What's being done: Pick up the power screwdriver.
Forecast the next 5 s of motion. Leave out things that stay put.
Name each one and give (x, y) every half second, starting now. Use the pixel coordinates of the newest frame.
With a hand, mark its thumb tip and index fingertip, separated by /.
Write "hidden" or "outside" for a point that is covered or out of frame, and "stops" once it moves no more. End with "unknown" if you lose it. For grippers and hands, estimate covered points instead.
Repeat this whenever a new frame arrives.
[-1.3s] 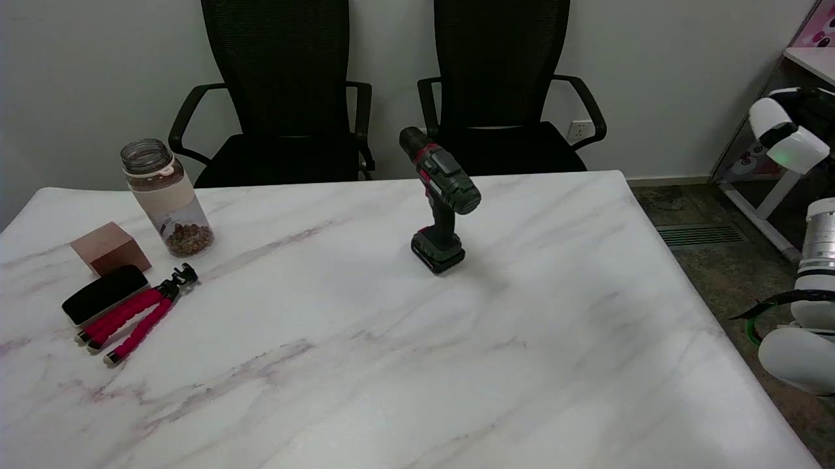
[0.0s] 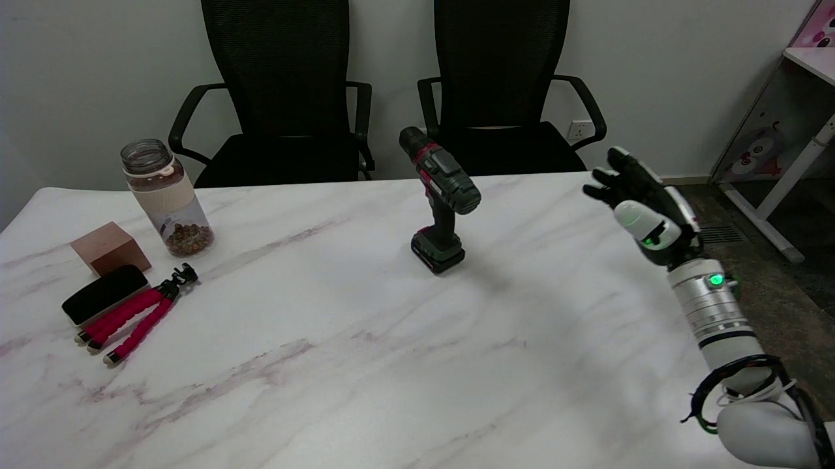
five-fingered robot hand: (620, 207)/(584, 189) (556, 222)/(536, 198) (492, 237)/(487, 208) (453, 230)/(453, 200) (433, 221)/(439, 193) (419, 215)/(432, 189) (409, 212)/(428, 189) (404, 209)/(424, 192) (408, 206)/(423, 198) (411, 205)/(423, 196) (409, 203)/(418, 191)

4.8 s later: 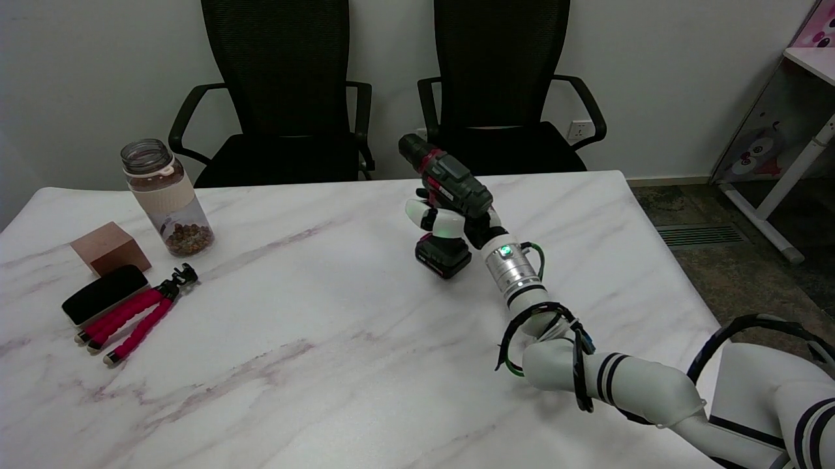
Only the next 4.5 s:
dark green and red power screwdriver: (447, 205) (447, 205) (448, 205) (451, 207) (451, 207) (452, 204) (453, 190) (455, 176) (456, 160) (451, 142)
five-fingered robot hand: (408, 205)/(419, 191) (411, 202)/(417, 191) (418, 205)/(421, 200) (421, 205)/(423, 207) (425, 203)/(423, 190) (425, 200)/(421, 191) (425, 186)/(420, 177) (425, 172)/(419, 162) (418, 157)/(422, 144) (411, 140)/(420, 128)

